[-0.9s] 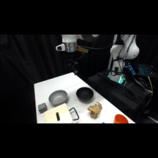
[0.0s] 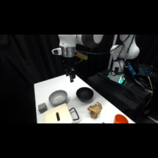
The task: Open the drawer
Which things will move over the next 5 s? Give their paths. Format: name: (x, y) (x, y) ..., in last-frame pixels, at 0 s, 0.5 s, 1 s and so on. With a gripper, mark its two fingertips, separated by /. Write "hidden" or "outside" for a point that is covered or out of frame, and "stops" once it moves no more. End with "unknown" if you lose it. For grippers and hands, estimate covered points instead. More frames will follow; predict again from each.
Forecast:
wooden drawer with red front and black handle: (64, 116) (64, 116) (64, 116) (64, 116) (64, 116) (64, 116) (64, 116) (66, 116) (74, 113) (78, 110) (79, 110)
black bowl: (85, 94) (85, 94) (85, 94) (85, 94) (85, 94) (85, 94) (85, 94) (85, 94) (86, 94) (90, 92) (91, 91)
black robot gripper: (72, 82)/(67, 76) (71, 91)/(66, 83) (72, 99)/(67, 91) (73, 106)/(68, 98) (72, 110)/(68, 102) (72, 115)/(68, 107) (73, 118)/(69, 109) (74, 113)/(70, 105) (82, 106)/(76, 99) (88, 102)/(82, 95) (92, 95)/(84, 88)

